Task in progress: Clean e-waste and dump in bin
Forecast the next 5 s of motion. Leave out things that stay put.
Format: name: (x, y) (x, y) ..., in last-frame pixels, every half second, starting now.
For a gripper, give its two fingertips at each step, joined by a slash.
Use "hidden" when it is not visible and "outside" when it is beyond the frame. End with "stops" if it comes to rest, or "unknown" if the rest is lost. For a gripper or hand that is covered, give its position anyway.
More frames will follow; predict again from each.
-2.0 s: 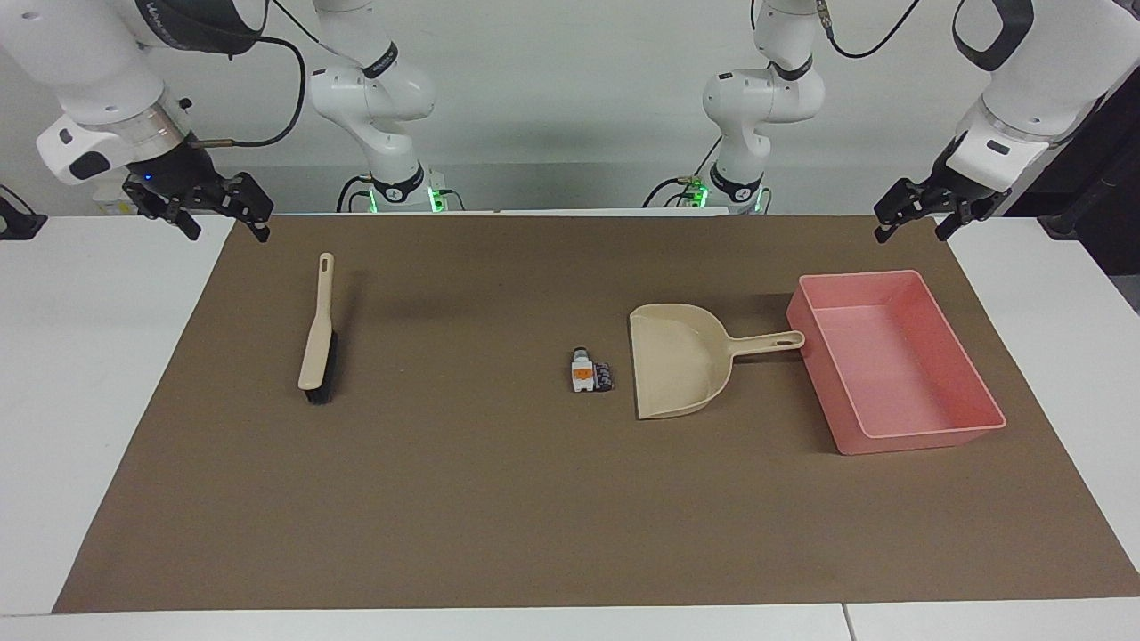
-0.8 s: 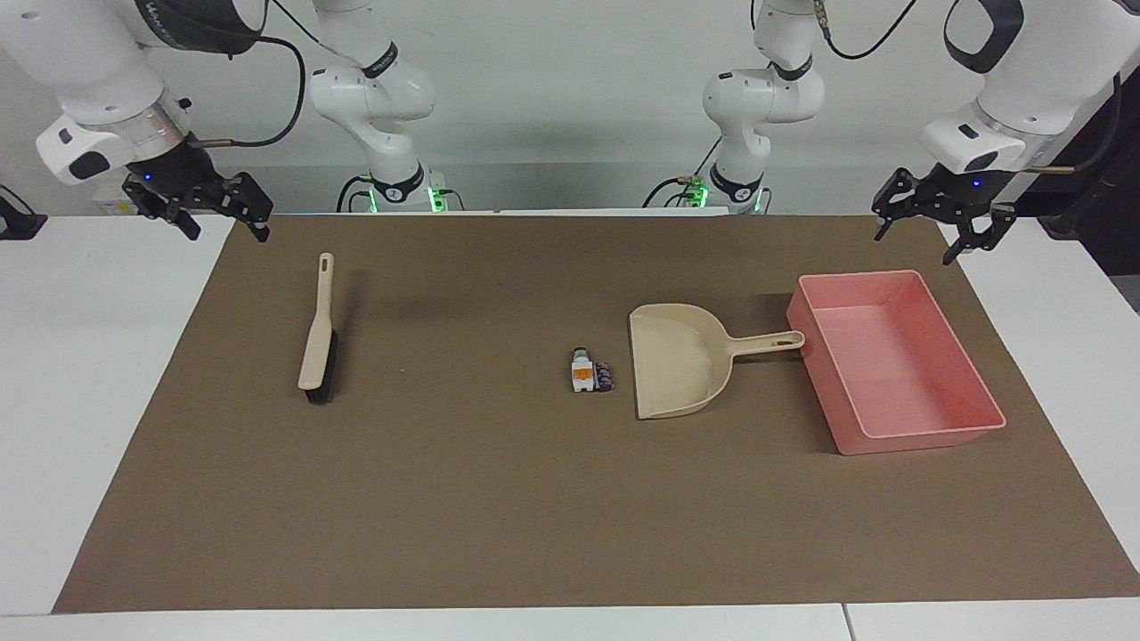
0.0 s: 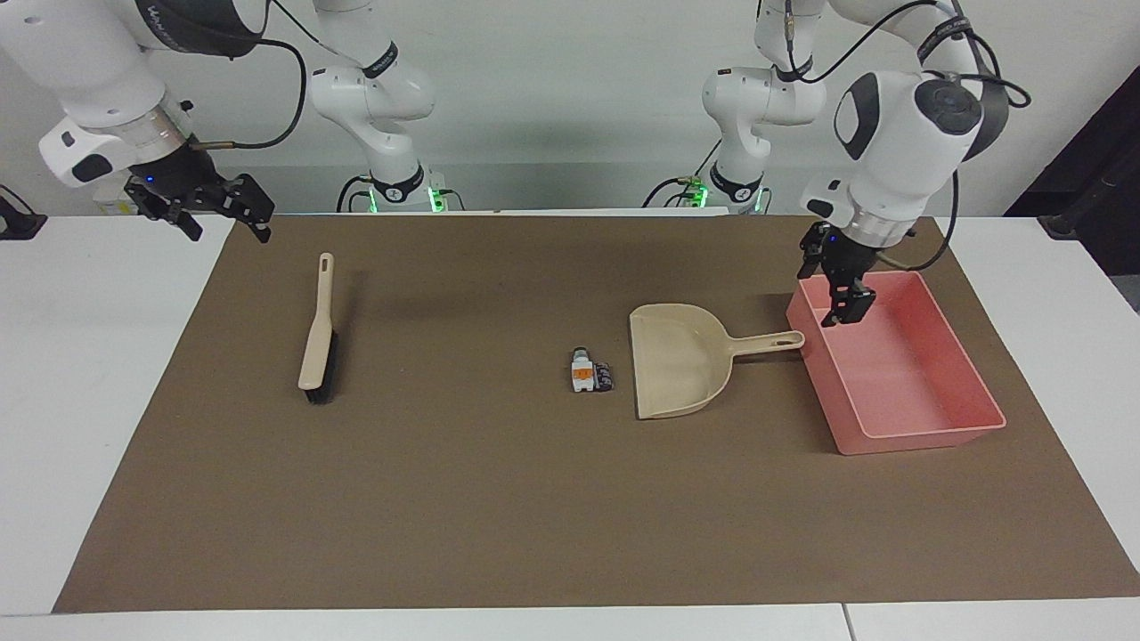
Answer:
beige hand brush: (319, 335) (319, 335) (319, 335) (319, 335) (319, 335) (319, 334) (322, 333) (327, 331) (392, 328) (463, 332) (507, 343)
robot's left gripper: (805, 280)/(829, 324) (751, 315)/(767, 355) (746, 322)/(761, 358) (736, 325)/(750, 360) (738, 339)/(743, 353) (750, 334)/(755, 348) (730, 336)/(732, 350) stops
robot's right gripper: (198, 235)/(262, 237) (213, 235)/(276, 236) (257, 264)/(312, 260) (289, 292)/(337, 287) (300, 300)/(345, 295) (307, 300)/(346, 296) (316, 302)/(341, 298) (324, 295)/(337, 294) (379, 284)/(393, 281) (447, 292)/(460, 290) (494, 304)/(506, 302)

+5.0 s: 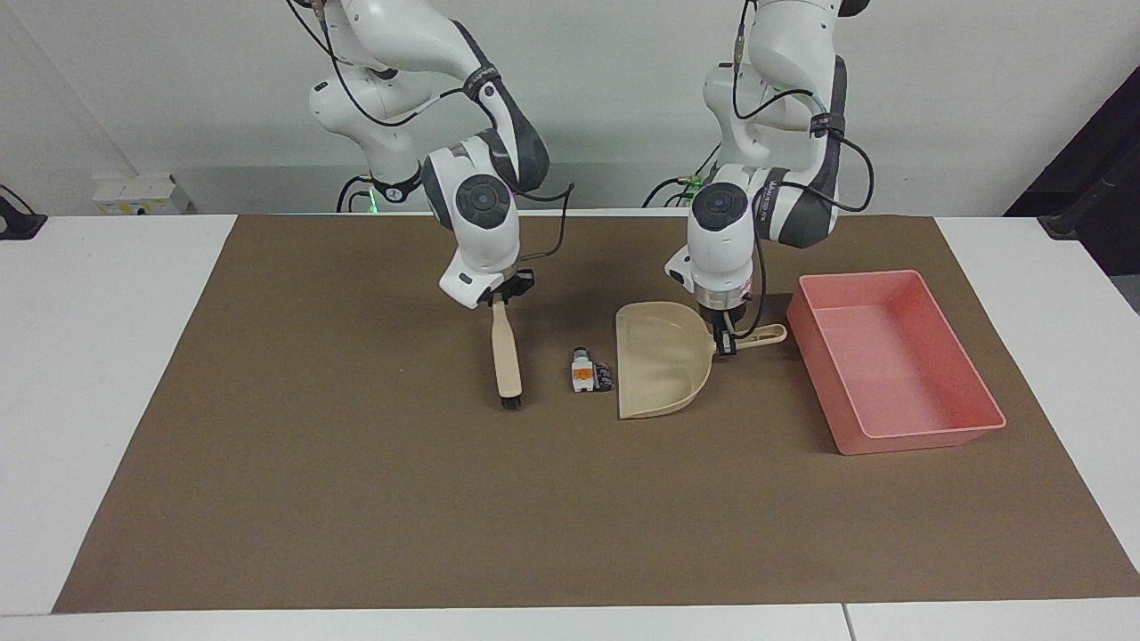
beige hand brush: (504, 344) (531, 342) (547, 340) (570, 345) (598, 332) (613, 325) (626, 320) (607, 316) (503, 324) (378, 329) (309, 342)
beige dustpan: (677, 356) (677, 356) (677, 356) (677, 356) (677, 356) (679, 356) (680, 356) (682, 356) (688, 355) (722, 336) (824, 317)
white and orange electronic part: (582, 370) (582, 370) (582, 370) (591, 370) (616, 364) (636, 356) (647, 354) (653, 352) (656, 351) (690, 333) (793, 315)
small black electronic part: (602, 377) (602, 377) (602, 377) (610, 374) (635, 372) (661, 372) (659, 374) (662, 374) (667, 372) (706, 357) (826, 340)
robot's left gripper: (724, 342)/(726, 356) (724, 342)/(726, 356) (724, 342)/(726, 356) (724, 342)/(726, 356) (724, 342)/(727, 356) (727, 342)/(730, 357) (727, 343)/(730, 357) (727, 345)/(730, 359) (732, 347)/(735, 362) (769, 329)/(773, 343) (882, 300)/(891, 314)
robot's right gripper: (489, 304)/(501, 303) (515, 303)/(528, 301) (532, 303)/(545, 302) (561, 309)/(573, 307) (590, 295)/(602, 294) (608, 290)/(620, 289) (626, 285)/(639, 284) (611, 282)/(623, 281) (515, 280)/(529, 279) (370, 277)/(384, 276) (304, 296)/(318, 295)

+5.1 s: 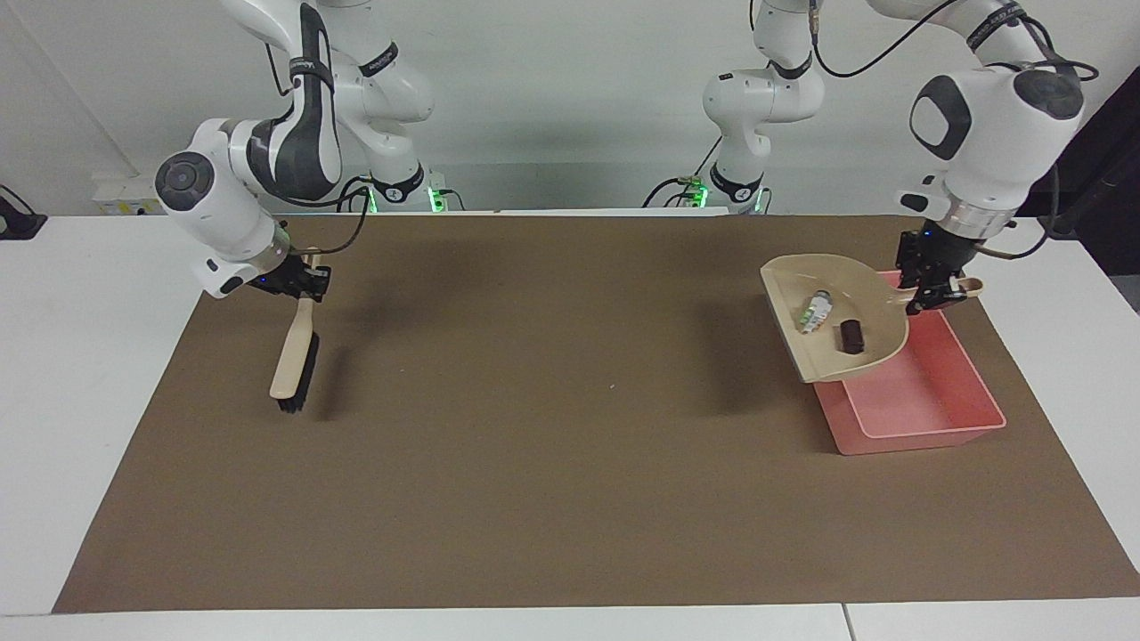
beige dustpan: (846, 313) (916, 313) (938, 314) (940, 312) (916, 296) (811, 305) (716, 334) (699, 349) stops
white and orange electronic part: (816, 312) (885, 312) (876, 317) (829, 320) (819, 316) stops
small black electronic part: (851, 337) (942, 334) (918, 338) (848, 346) (832, 346) stops
robot's left gripper: (910, 294)/(919, 309) (995, 282)/(1006, 297) (1016, 290)/(1024, 306) (1009, 288)/(1016, 304) (999, 261)/(1006, 277) (874, 287)/(878, 303) (758, 322)/(761, 337) (748, 340)/(751, 354) (744, 343)/(746, 358) (740, 327)/(749, 364) (780, 292)/(816, 326)
robot's right gripper: (304, 300)/(318, 300) (314, 308)/(327, 308) (311, 311)/(324, 311) (288, 313)/(330, 311) (255, 313)/(309, 310) (196, 251)/(262, 250) (182, 230)/(250, 230) (201, 235)/(268, 234) (217, 240)/(284, 239) stops

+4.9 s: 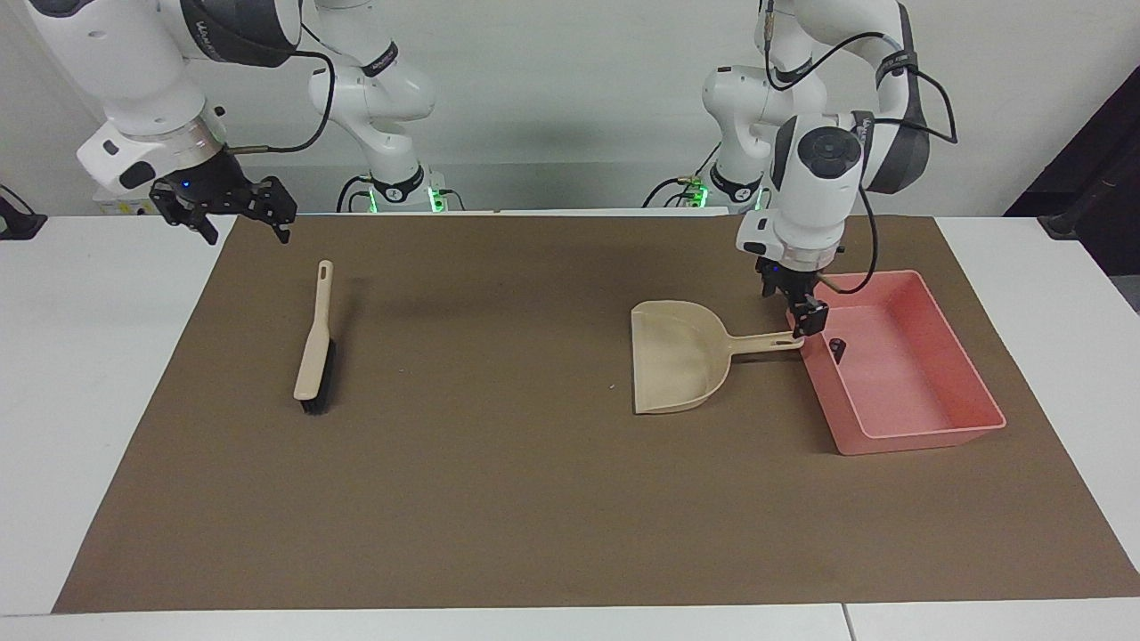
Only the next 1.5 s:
robot's left gripper: (769, 298)/(796, 336) (801, 297)/(855, 311) (857, 266)/(915, 271) (878, 229)/(938, 231)

